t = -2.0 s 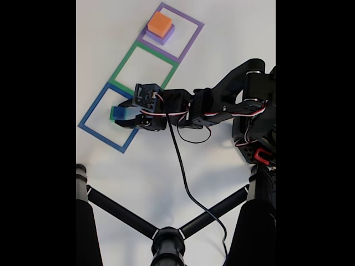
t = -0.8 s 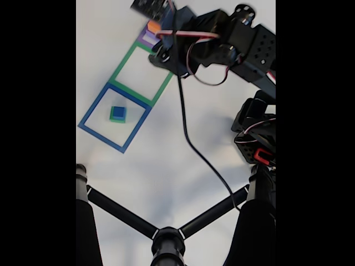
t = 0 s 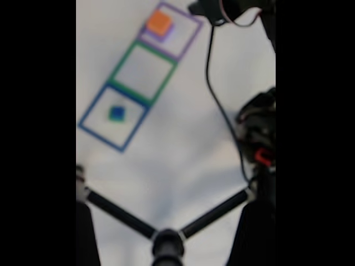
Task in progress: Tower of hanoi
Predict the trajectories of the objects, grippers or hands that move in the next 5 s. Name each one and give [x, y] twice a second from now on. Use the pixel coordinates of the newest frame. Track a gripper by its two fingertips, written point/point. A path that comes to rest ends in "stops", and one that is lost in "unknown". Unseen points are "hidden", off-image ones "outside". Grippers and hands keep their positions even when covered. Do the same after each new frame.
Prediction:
orange block: [160, 24] [160, 24] [160, 24] [160, 24] [160, 23] [160, 23] [159, 23] [158, 23] [155, 23] [159, 33] [159, 50]
black robot gripper: [199, 0]/[189, 8] [193, 5]/[173, 18] [187, 9]/[158, 29] [183, 13]/[154, 33] [175, 14]/[148, 35] [171, 14]/[144, 34] [168, 14]/[144, 32] [165, 16]/[146, 29] [161, 16]/[145, 29] [164, 26]/[150, 40] [165, 43]/[151, 60]

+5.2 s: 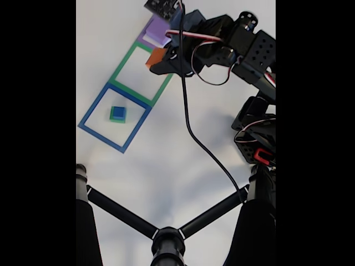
orange block: [158, 59] [151, 71] [148, 69] [151, 71] stops
black robot gripper: [165, 52]/[150, 69] [156, 62]/[143, 80] [152, 60]/[139, 78] [155, 62]/[143, 79] [155, 62]/[142, 81] [155, 62]/[141, 82] [151, 55]/[137, 75] [155, 61]/[151, 68] [150, 69]/[145, 85] [146, 77]/[138, 103] [139, 84]/[130, 115]

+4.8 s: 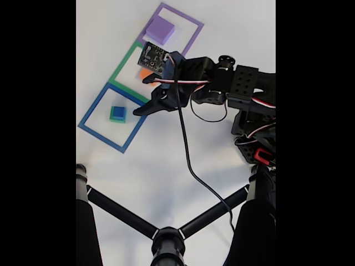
small blue block: [119, 112] [119, 112] [119, 112] [119, 112] [119, 112] [119, 112] [119, 112] [119, 112] [119, 112] [108, 105] [120, 59]
black robot gripper: [143, 81]/[134, 113] [133, 87]/[125, 119] [123, 93]/[117, 125] [119, 97]/[114, 129] [116, 100]/[112, 132] [116, 103]/[113, 134] [118, 104]/[113, 131] [118, 105]/[114, 124] [118, 105]/[115, 119] [108, 97]/[104, 112] [123, 54]/[116, 68]

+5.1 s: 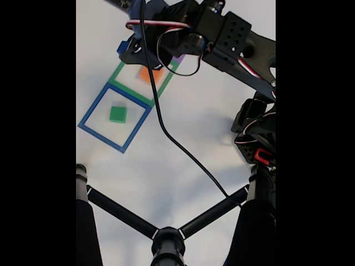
small blue block: [124, 48] [142, 35] [160, 21] [167, 17] [165, 21] [164, 24] stops
black robot gripper: [127, 44]/[120, 57] [145, 30]/[137, 42] [163, 17]/[155, 27] [170, 13]/[161, 22] [169, 16]/[160, 25] [168, 19]/[158, 28] [168, 21]/[155, 31] [168, 19]/[151, 33] [173, 14]/[160, 28] [176, 39]/[169, 49] [167, 61]/[161, 79]

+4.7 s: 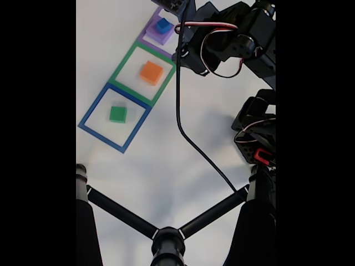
green block: [118, 115] [118, 115] [118, 115] [118, 115] [118, 115] [118, 115] [118, 115] [118, 115] [118, 115] [122, 110] [144, 82]
black robot gripper: [177, 48]/[172, 58] [159, 70]/[154, 93] [141, 91]/[135, 127] [139, 92]/[132, 127] [136, 93]/[130, 128] [127, 98]/[122, 132] [118, 102]/[114, 136] [117, 104]/[113, 132] [115, 106]/[112, 127] [119, 102]/[115, 119] [144, 75]/[136, 92]

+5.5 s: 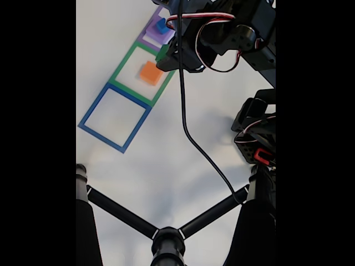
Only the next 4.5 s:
green block: [165, 55] [162, 57] [159, 59] [157, 61] [155, 63] [153, 65] [152, 67] stops
black robot gripper: [168, 48]/[157, 65] [165, 50]/[153, 66] [162, 51]/[150, 66] [159, 53]/[147, 67] [157, 55]/[145, 69] [155, 56]/[143, 71] [154, 58]/[141, 76] [152, 49]/[136, 70] [163, 35]/[148, 51] [192, 15]/[183, 29]

